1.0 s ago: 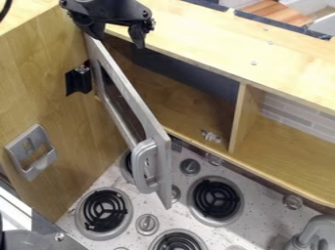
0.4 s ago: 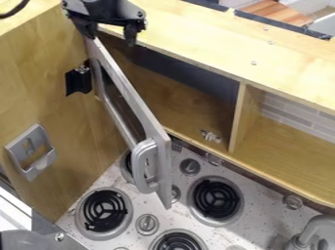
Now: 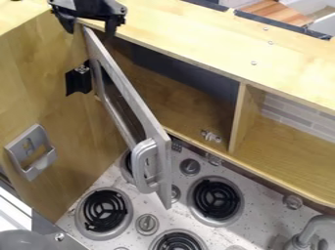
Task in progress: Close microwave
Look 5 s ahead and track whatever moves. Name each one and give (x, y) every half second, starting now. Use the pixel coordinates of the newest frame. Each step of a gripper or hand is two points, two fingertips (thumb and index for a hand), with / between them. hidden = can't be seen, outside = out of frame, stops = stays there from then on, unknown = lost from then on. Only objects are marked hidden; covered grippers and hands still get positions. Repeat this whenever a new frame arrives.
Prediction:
gray microwave door: (131, 114) (131, 114) (131, 114) (131, 114) (131, 114) (133, 114) (146, 108) (158, 99) (163, 93) stops
black robot gripper: (71, 33)/(109, 39) (44, 34)/(83, 39) (33, 46)/(74, 51) (43, 62)/(83, 66) (53, 78)/(93, 82) (73, 85)/(111, 88) (93, 86)/(130, 90) (110, 79)/(145, 82) (117, 74)/(153, 75) (117, 74)/(154, 76) (104, 64)/(141, 65)

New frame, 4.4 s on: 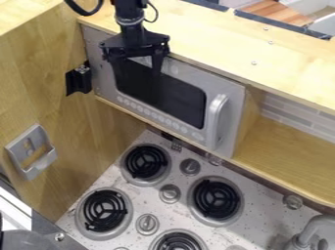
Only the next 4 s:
gray microwave door: (164, 91) (164, 91) (164, 91) (164, 91) (164, 91) (164, 91) (154, 100) (128, 115) (130, 114)
black robot gripper: (120, 76)/(156, 78) (106, 66)/(144, 67) (93, 55)/(132, 56) (79, 45)/(120, 45) (76, 43)/(117, 43) stops
human hand: outside outside outside outside outside (223, 156)/(199, 130) (207, 118)/(175, 126) (138, 128)/(119, 151) (153, 133)/(133, 142)

